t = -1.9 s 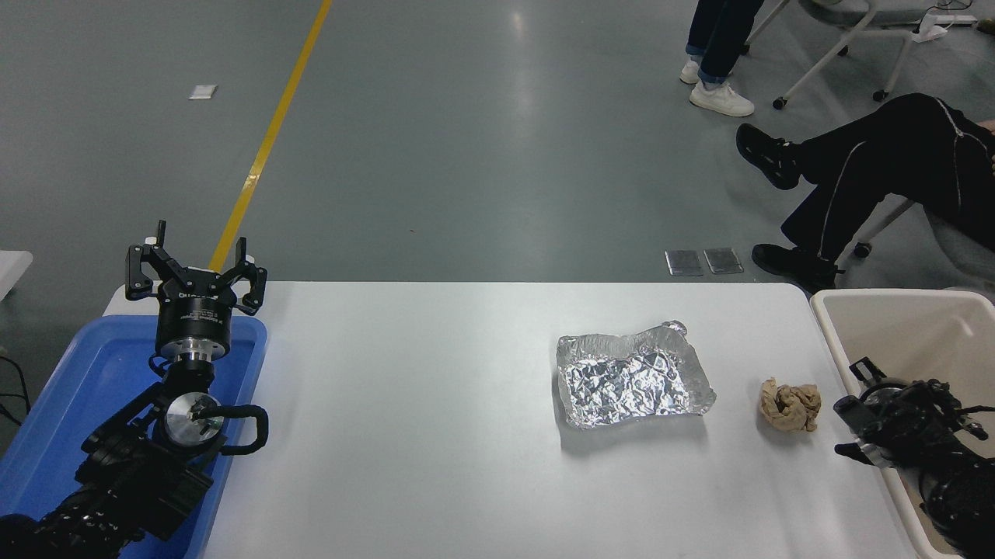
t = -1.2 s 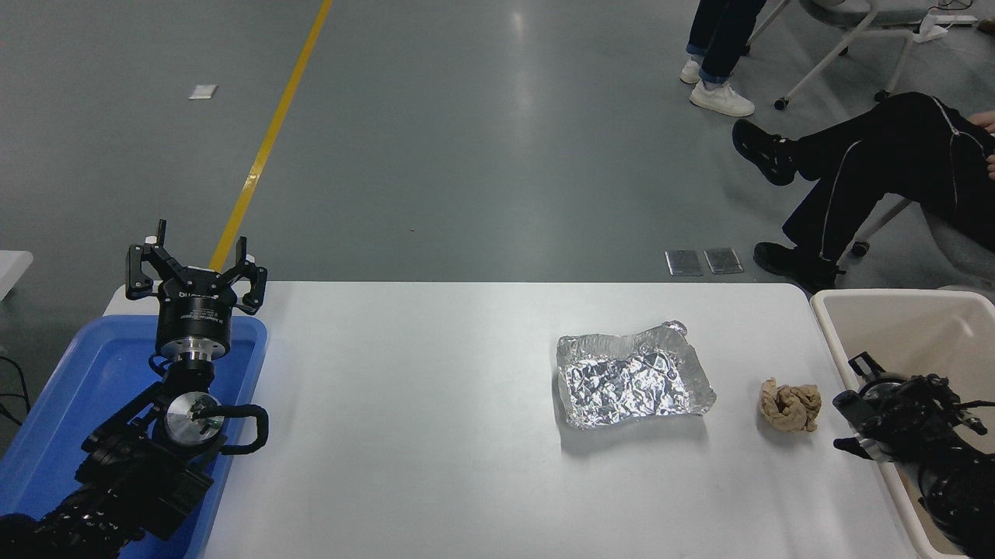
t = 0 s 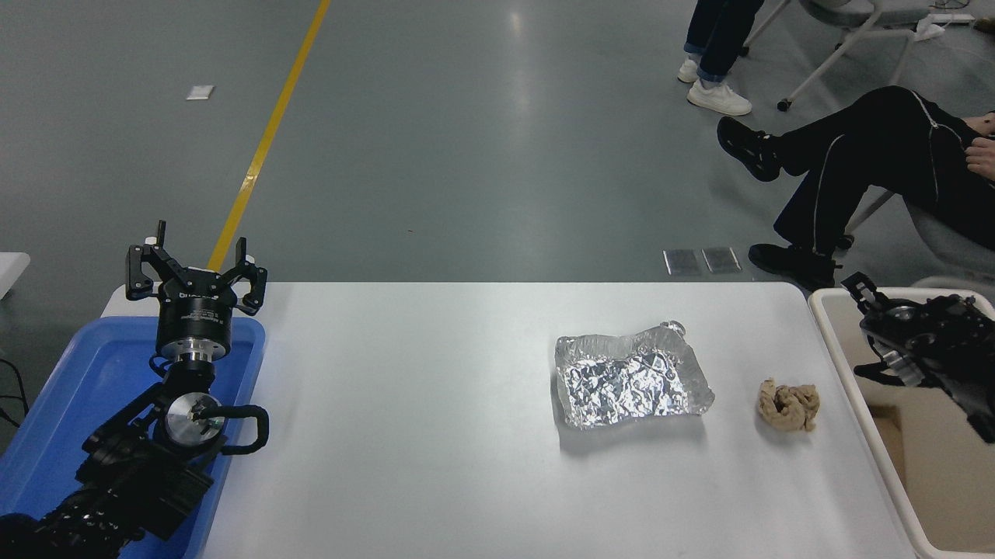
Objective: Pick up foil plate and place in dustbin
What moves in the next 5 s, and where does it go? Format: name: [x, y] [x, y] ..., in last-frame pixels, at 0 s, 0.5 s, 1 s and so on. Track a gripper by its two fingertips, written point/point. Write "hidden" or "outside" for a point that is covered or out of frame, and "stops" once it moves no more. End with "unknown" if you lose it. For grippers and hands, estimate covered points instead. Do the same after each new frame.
robot's right gripper: [851, 286]/[895, 335] [753, 256]/[813, 287] [702, 317]/[781, 330] [710, 333]/[801, 335] [714, 344]/[805, 350] [699, 326]/[772, 347] [676, 341]/[735, 358] [672, 354]/[727, 366] [671, 365]/[720, 375] [683, 372]/[722, 377] [698, 384]/[698, 384]

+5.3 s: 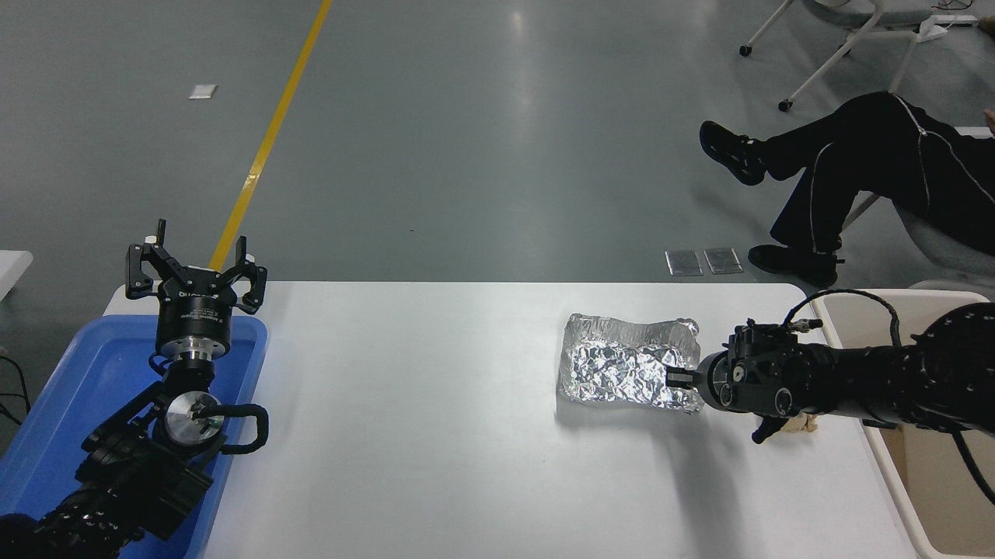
aluminium foil plate: [630, 363] [650, 339] [706, 313] [752, 292] [789, 279] [845, 278] [905, 335] [919, 396] [916, 432] hidden hidden
robot's right gripper: [698, 381]/[698, 381] [718, 345]/[718, 345] [803, 326]/[803, 326] [862, 287]/[862, 287] [893, 293]/[893, 293] [938, 310]/[938, 310] [991, 380]/[991, 380] outside [970, 415]/outside [839, 299]/[881, 349] [719, 244]/[779, 277]

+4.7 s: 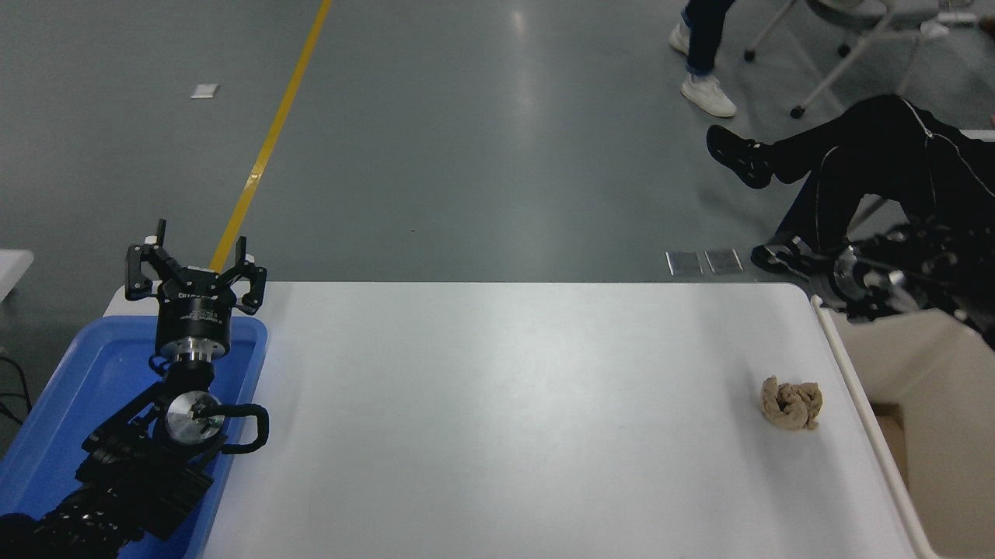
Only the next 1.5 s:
robot's right gripper: [777, 261]/[825, 304] [712, 244]/[782, 271] [731, 241]/[819, 259] [755, 258]/[845, 278]

